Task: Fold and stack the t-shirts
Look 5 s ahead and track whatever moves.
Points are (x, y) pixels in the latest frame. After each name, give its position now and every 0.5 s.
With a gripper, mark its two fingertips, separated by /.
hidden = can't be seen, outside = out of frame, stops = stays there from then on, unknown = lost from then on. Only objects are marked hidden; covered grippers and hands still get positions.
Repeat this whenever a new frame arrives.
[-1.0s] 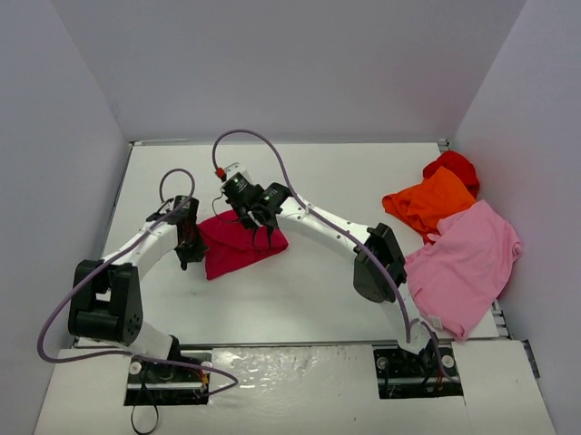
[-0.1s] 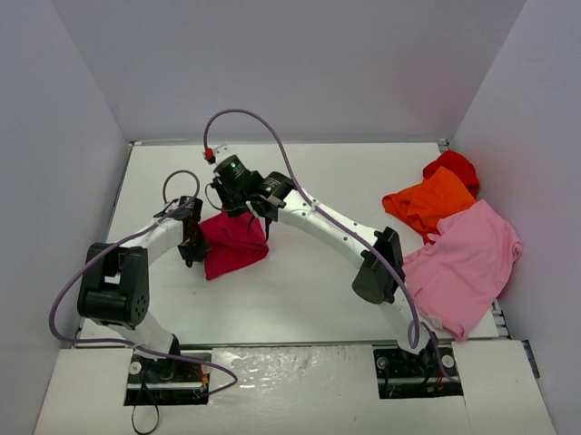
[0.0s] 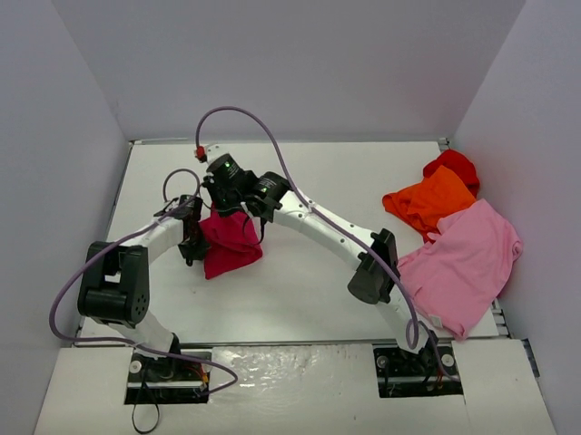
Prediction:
crimson t-shirt: (230, 241) (229, 241) (227, 241) (226, 240) (226, 240) (225, 240) (224, 239) (224, 239) (224, 239) (224, 239) (217, 242)
left gripper: (189, 266)/(208, 250) (181, 266)/(199, 252) (175, 243)/(174, 243) (187, 232)/(179, 237) (209, 243)/(204, 246) (220, 249)/(215, 254) (212, 202)/(182, 178) (208, 218)/(177, 189) (204, 241)/(175, 210) (200, 264)/(173, 230) (203, 262)/(177, 229)
right gripper: (219, 215)/(225, 212) (209, 234)/(216, 233) (203, 247)/(217, 240) (222, 241)/(234, 235) (242, 244)/(249, 242) (248, 255)/(255, 253) (246, 238)/(276, 199) (248, 233)/(274, 193) (250, 229)/(269, 192) (251, 225)/(263, 192) (243, 234)/(251, 213)

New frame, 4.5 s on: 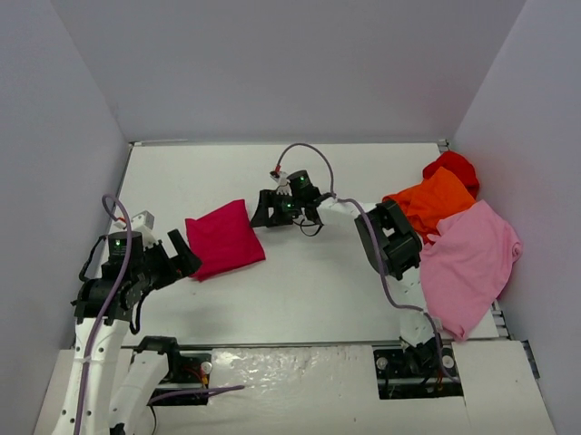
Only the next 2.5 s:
crimson t-shirt: (224, 239) (217, 242) (210, 245) (223, 242) (262, 226) (275, 221)
right gripper: (251, 225)/(263, 192) (242, 235)/(250, 215) (233, 245)/(236, 238) (246, 242)/(248, 237) (286, 228)/(287, 223) (302, 210)/(304, 184)

